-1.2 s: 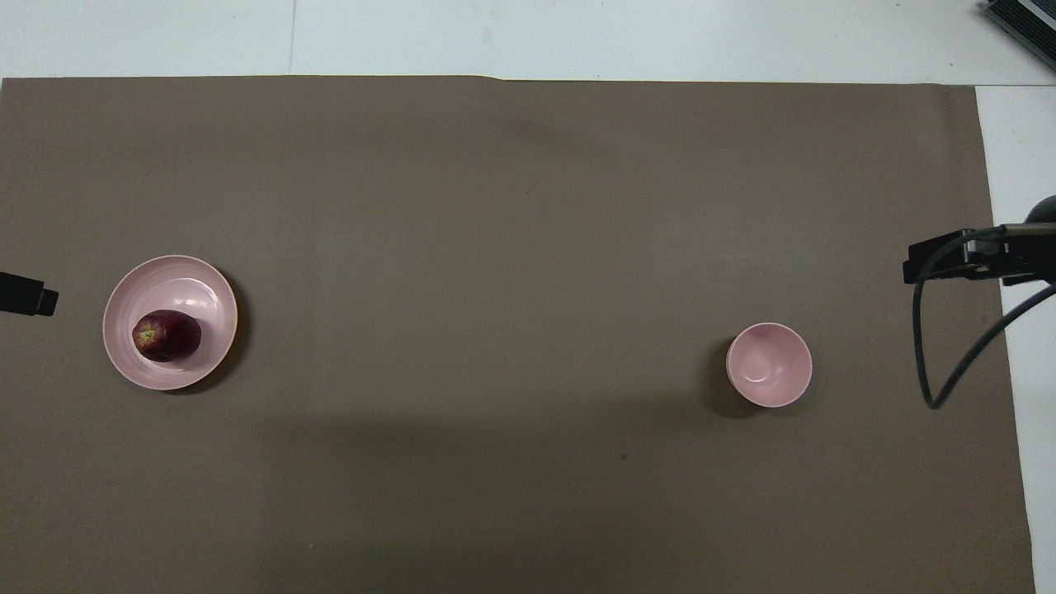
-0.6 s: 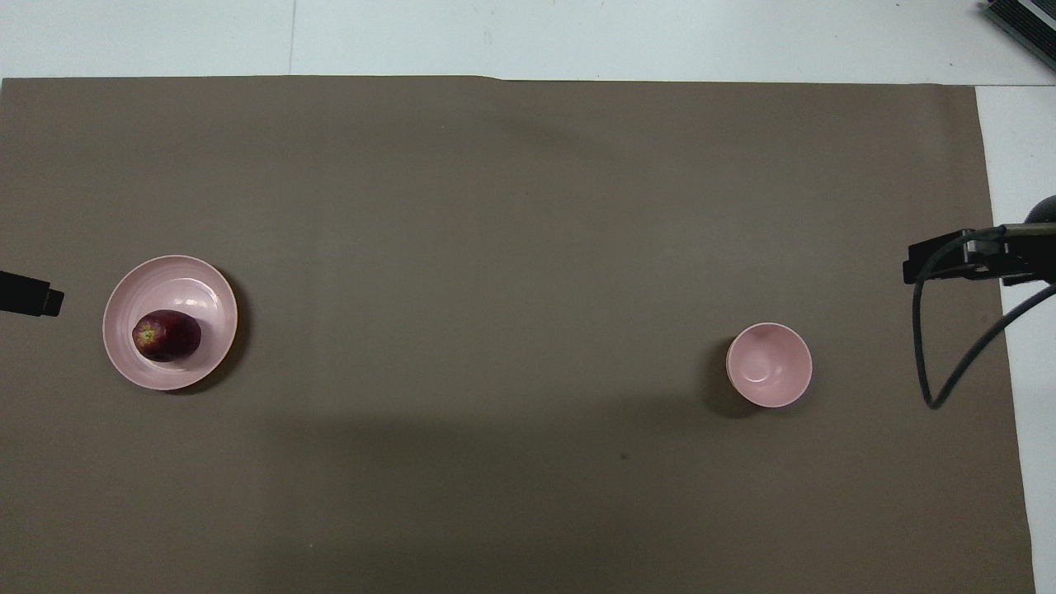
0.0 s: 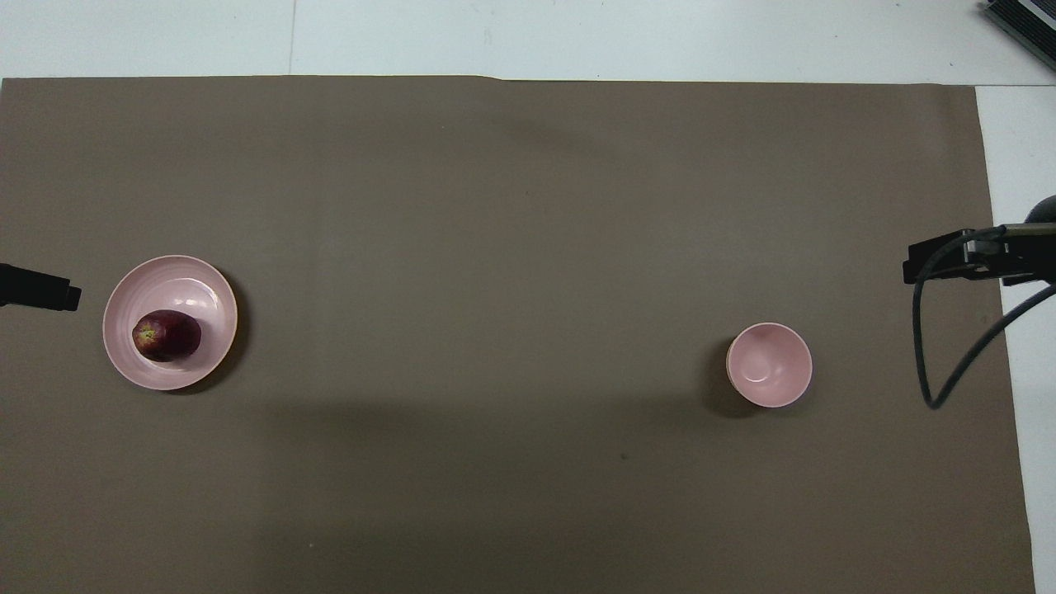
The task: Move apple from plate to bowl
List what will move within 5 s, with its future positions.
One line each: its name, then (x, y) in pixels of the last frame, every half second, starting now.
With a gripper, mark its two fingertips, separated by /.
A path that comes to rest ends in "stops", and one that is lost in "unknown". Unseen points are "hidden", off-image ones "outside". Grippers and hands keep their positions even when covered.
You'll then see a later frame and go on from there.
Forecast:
dark red apple: (167, 335) (167, 335) (167, 335) (167, 335) (166, 334) (184, 326) (246, 310) (347, 297) (395, 286) (438, 278) (450, 281)
robot's left gripper: (60, 296)/outside (122, 300)/(41, 292) (143, 318)/(73, 313) (174, 317)/(112, 315) (184, 318)/(129, 317) (182, 315)/(141, 313) (258, 293)/(221, 292) (363, 268)/(335, 277) (410, 254)/(386, 268) (444, 251)/(417, 263) (460, 252)/(432, 264)
robot's right gripper: (1003, 273)/(911, 272) (1003, 273)/(911, 272) (1006, 275)/(913, 273) (989, 283)/(898, 283) (913, 288)/(830, 286) (769, 299)/(700, 280) (631, 310)/(579, 264) (540, 303)/(513, 237) (485, 303)/(474, 233) (463, 312)/(451, 243) (454, 306)/(444, 251)

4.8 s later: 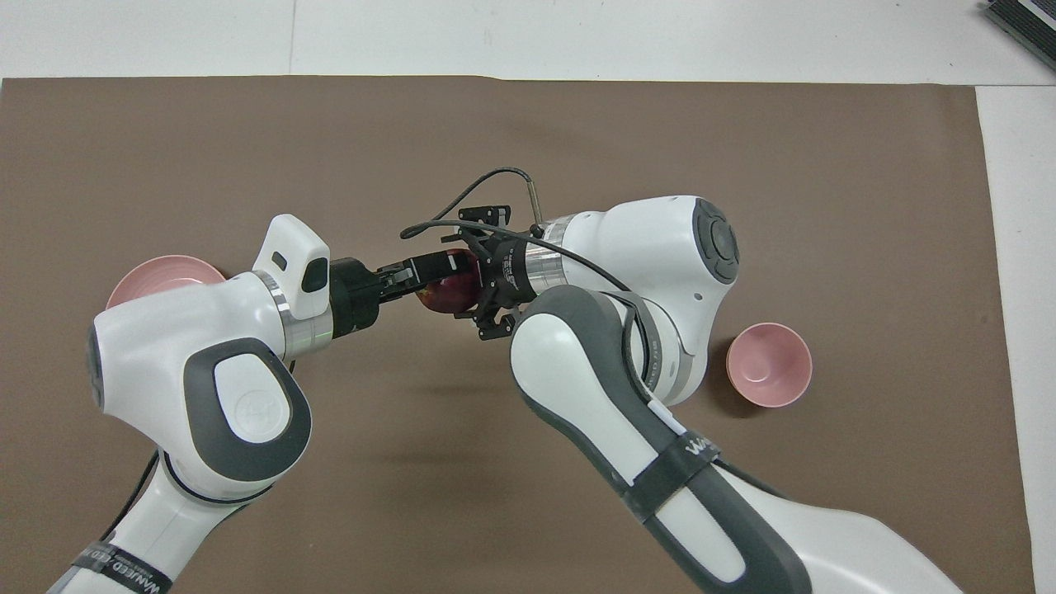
dark red apple: (450, 282) (450, 280) (451, 277) (487, 272) (559, 269) (654, 286) (753, 304) (776, 355) (775, 370) stops
robot's left gripper: (460, 255)/(432, 266) (460, 252)/(432, 264) (456, 251)/(420, 268) (400, 277)/(354, 286) (304, 286)/(239, 269) (214, 259)/(134, 236) (121, 255)/(26, 233) (85, 265)/outside (69, 274)/outside stops
robot's right gripper: (459, 312)/(446, 243) (453, 304)/(443, 253) (454, 301)/(445, 251) (493, 293)/(473, 245) (576, 274)/(544, 235) (670, 282)/(627, 260) (774, 290)/(725, 284) (796, 344)/(751, 343) (793, 362)/(752, 361) (804, 341)/(743, 340) (851, 298)/(782, 298)

